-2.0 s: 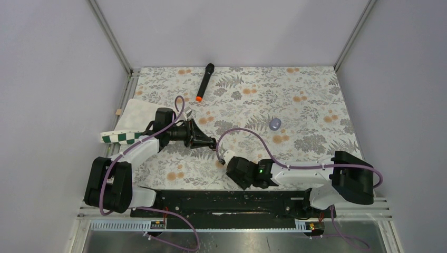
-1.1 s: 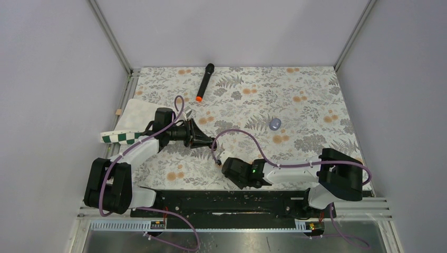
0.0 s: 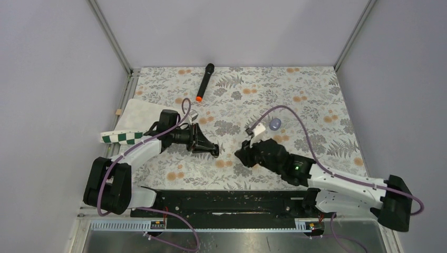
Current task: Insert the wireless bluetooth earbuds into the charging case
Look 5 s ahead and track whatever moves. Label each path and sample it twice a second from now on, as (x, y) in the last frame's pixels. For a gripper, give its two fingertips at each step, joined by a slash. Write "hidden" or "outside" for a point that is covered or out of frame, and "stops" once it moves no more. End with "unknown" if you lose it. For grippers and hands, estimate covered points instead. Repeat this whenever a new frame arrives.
robot's right gripper: (235, 153)/(238, 151) (226, 142)/(229, 141) (223, 142)/(226, 140) (220, 139)/(222, 138) stops

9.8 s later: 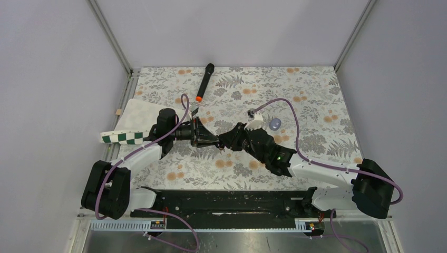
black charging case: (220, 143) (222, 140) (224, 137) (225, 132) (226, 127) (226, 129) stops
robot's left gripper: (219, 142)/(219, 140) (220, 139)/(220, 137) (223, 135)/(223, 133) (225, 126)/(226, 124) (225, 126)/(225, 123) (224, 134)/(225, 132) stops
robot's right gripper: (220, 136)/(222, 136) (220, 133)/(222, 133) (223, 128)/(225, 128) (224, 122)/(226, 122) (227, 124)/(229, 124) (230, 124)/(232, 124) (226, 126)/(228, 126) stops

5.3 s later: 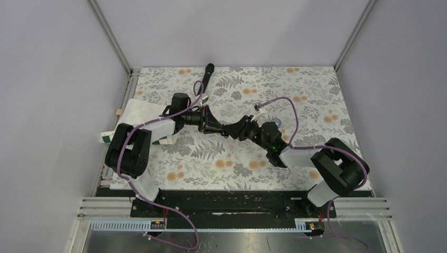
black charging case: (225, 131) (225, 131) (225, 131) (225, 129) (226, 131) (222, 145) (221, 162) (221, 162) (221, 162) (221, 162) (226, 159)
black earbud: hidden hidden hidden (239, 143) (250, 161) (250, 162) (250, 162) hidden hidden hidden hidden
robot's left gripper: (224, 130)/(225, 129) (225, 130)/(226, 129) (225, 130)/(226, 128) (225, 129)/(226, 128) (225, 130)/(226, 128) (221, 144)/(222, 143) (221, 162)/(223, 161) (221, 161)/(222, 161) (221, 161)/(222, 161) (221, 161)/(222, 161) (225, 161)/(227, 161)
robot's right gripper: (223, 127)/(226, 126) (221, 128)/(228, 127) (220, 128)/(228, 127) (220, 126)/(230, 125) (226, 125)/(238, 125) (251, 143)/(262, 143) (252, 162)/(261, 162) (246, 162)/(253, 162) (247, 161)/(251, 161) (248, 161)/(251, 161) (250, 152)/(252, 151)

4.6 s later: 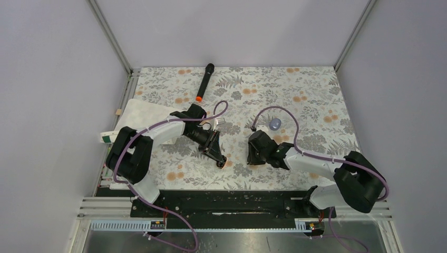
black charging case: (221, 162) (228, 158) (233, 156) (236, 153) (238, 152) (240, 152) (243, 151) (239, 151) (231, 152) stops
robot's left gripper: (221, 161)/(222, 161) (227, 158)/(229, 158) (233, 154)/(234, 153) (236, 151)/(238, 151) (237, 151)/(239, 150) (239, 151)/(241, 150) (242, 149)/(243, 148) (241, 149)/(243, 147) (230, 150)/(231, 148) stops
robot's right gripper: (249, 160)/(251, 159) (251, 151)/(253, 150) (249, 147)/(252, 146) (243, 147)/(246, 147) (243, 147)/(245, 147) (244, 147)/(246, 147) (245, 145)/(248, 144) (251, 144)/(252, 144) (255, 144)/(258, 144) (258, 143)/(265, 143) (257, 144)/(265, 143)

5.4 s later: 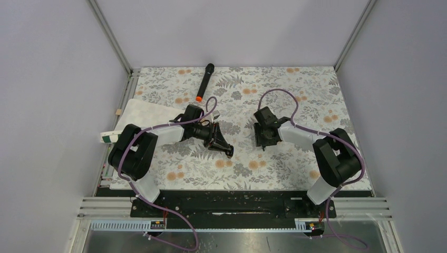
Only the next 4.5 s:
black charging case: (230, 151) (230, 151) (230, 151) (230, 151) (232, 149) (236, 146) (238, 144) (239, 144) stops
black earbud: (263, 148) (263, 148) (263, 149) (263, 149) (255, 145) (243, 138) hidden hidden hidden hidden
robot's left gripper: (228, 150)/(230, 148) (228, 150)/(230, 148) (228, 150)/(230, 148) (228, 150)/(230, 148) (230, 151)/(232, 149) (234, 146)/(235, 145) (237, 142)/(238, 140) (237, 141)/(238, 140) (238, 141)/(239, 139) (239, 138)/(239, 136)
robot's right gripper: (259, 145)/(266, 144) (259, 145)/(265, 144) (259, 145)/(265, 145) (261, 146)/(265, 146) (255, 137)/(258, 137) (245, 133)/(247, 132) (238, 136)/(240, 135) (237, 136)/(239, 135) (238, 135)/(240, 134) (240, 134)/(243, 132)

